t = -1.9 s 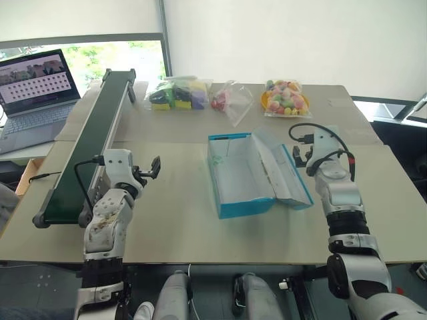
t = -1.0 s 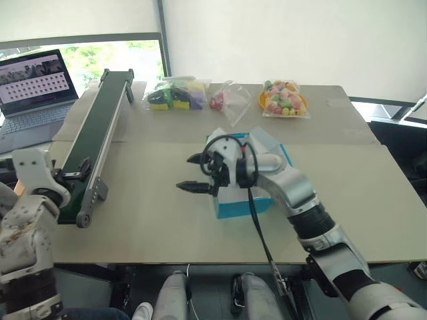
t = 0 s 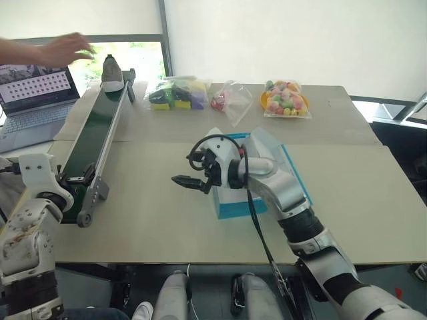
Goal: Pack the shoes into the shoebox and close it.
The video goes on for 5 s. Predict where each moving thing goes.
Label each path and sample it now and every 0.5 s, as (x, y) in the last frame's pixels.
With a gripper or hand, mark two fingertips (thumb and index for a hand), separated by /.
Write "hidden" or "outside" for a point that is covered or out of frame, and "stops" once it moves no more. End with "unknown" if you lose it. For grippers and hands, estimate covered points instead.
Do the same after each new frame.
grey shoe with white sole: (112, 74) (104, 92) (97, 110) (87, 131) (81, 150) (93, 136) (167, 117) (194, 116) (198, 116) (230, 106) (246, 158)
left gripper: (59, 166)/(93, 164) (58, 169)/(92, 166) (57, 171)/(91, 168) (55, 170)/(89, 168) (62, 173)/(94, 172) (77, 156)/(107, 155) (149, 141)/(176, 142) (175, 139)/(200, 143) (178, 138)/(204, 143) (183, 150)/(207, 160) (188, 155)/(212, 167)
right gripper: (171, 178)/(186, 157) (175, 181)/(190, 160) (179, 184)/(193, 163) (180, 185)/(195, 164) (181, 181)/(196, 161) (180, 170)/(197, 150) (187, 129)/(201, 130) (194, 118)/(206, 127) (198, 116)/(209, 126) (230, 107)/(239, 117) (245, 156)/(253, 154)

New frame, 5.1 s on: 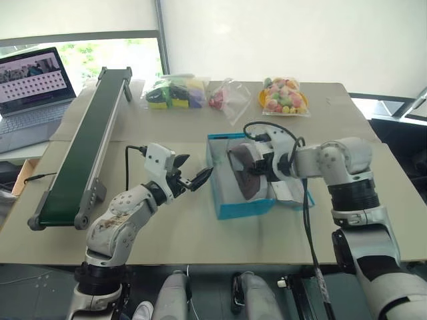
grey shoe with white sole: (248, 172) (242, 175) (238, 177) stops
grey shoe with white sole: hidden hidden (23, 58) (99, 75) (110, 90) (102, 108) (93, 129) (84, 149) (106, 146) (159, 129) (191, 134)
left gripper: (189, 155)/(213, 167) (178, 151)/(203, 162) (147, 148)/(174, 154) (83, 160)/(117, 161) (68, 166)/(103, 167) (68, 167)/(103, 167) (67, 169)/(100, 170) (66, 169)/(96, 170) (92, 156)/(120, 157) (145, 139)/(171, 141) (179, 143)/(203, 149)
right gripper: (247, 169)/(254, 164) (234, 149)/(245, 144) (217, 127)/(230, 122) (193, 174)/(207, 154) (184, 185)/(198, 161) (183, 185)/(197, 162) (182, 185)/(197, 162) (183, 183)/(198, 160) (181, 163)/(195, 150) (180, 133)/(192, 136) (193, 124)/(206, 133)
human hand: outside outside (19, 68)/(31, 57) (83, 70)/(99, 65) outside outside outside outside outside outside outside

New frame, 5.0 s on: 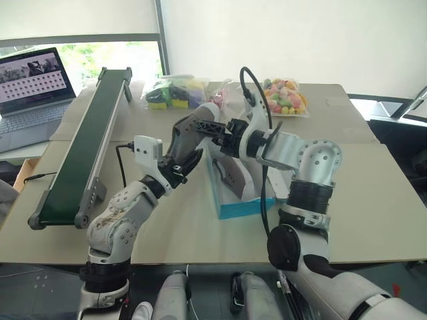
grey shoe with white sole: (238, 177) (238, 177) (238, 178) (240, 184) (240, 187) (243, 186) (244, 186) (241, 185) (243, 185) (241, 179) (236, 173)
grey shoe with white sole: (191, 134) (193, 126) (207, 119) (225, 174) (227, 191) (233, 189) (234, 189) (232, 189) (235, 188) (234, 183) (230, 177)
blue shoebox with hinged lid: (254, 174) (254, 174) (253, 175) (252, 180) (252, 182) (255, 182) (256, 182) (254, 182) (255, 181) (250, 174) (242, 167)
left gripper: (179, 143)/(203, 149) (179, 143)/(203, 150) (186, 153)/(210, 165) (188, 162)/(211, 177) (191, 165)/(215, 179) (193, 166)/(216, 182) (202, 167)/(221, 186) (198, 170)/(213, 196) (191, 169)/(204, 199) stops
right gripper: (193, 124)/(206, 133) (202, 122)/(212, 129) (215, 113)/(224, 121) (228, 166)/(239, 165) (221, 182)/(233, 177) (229, 162)/(237, 159) (255, 189)/(260, 187) (282, 233)/(287, 230) (287, 217)/(292, 213) (283, 194)/(292, 191) (286, 174)/(302, 172)

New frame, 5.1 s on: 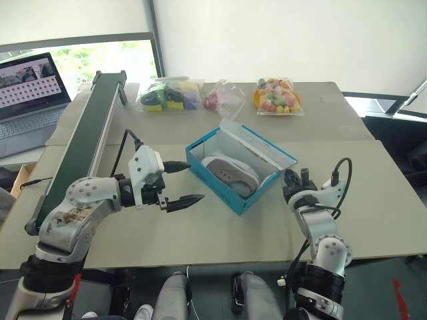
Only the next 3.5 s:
grey shoe with white sole: (236, 172) (234, 171) (217, 165) (216, 164) (218, 163) (218, 161) (218, 161) hidden
grey shoe with white sole: (230, 176) (228, 175) (207, 167) (206, 167) (209, 166) (210, 165) (210, 163) hidden
blue shoebox with hinged lid: (240, 165) (239, 164) (227, 159) (226, 159) (229, 158) (229, 149) (222, 146) (209, 159)
left gripper: (191, 165)/(205, 195) (189, 162)/(204, 193) (189, 157)/(205, 187) (187, 158)/(202, 187) (187, 156)/(202, 185) (186, 156)/(201, 185) (183, 155)/(199, 184) (173, 156)/(192, 181)
right gripper: (287, 170)/(304, 168) (267, 180)/(276, 179) (213, 184)/(218, 193) (243, 192)/(249, 193) (266, 185)/(273, 179) (272, 155)/(287, 149) (253, 135)/(268, 136) (202, 154)/(209, 161)

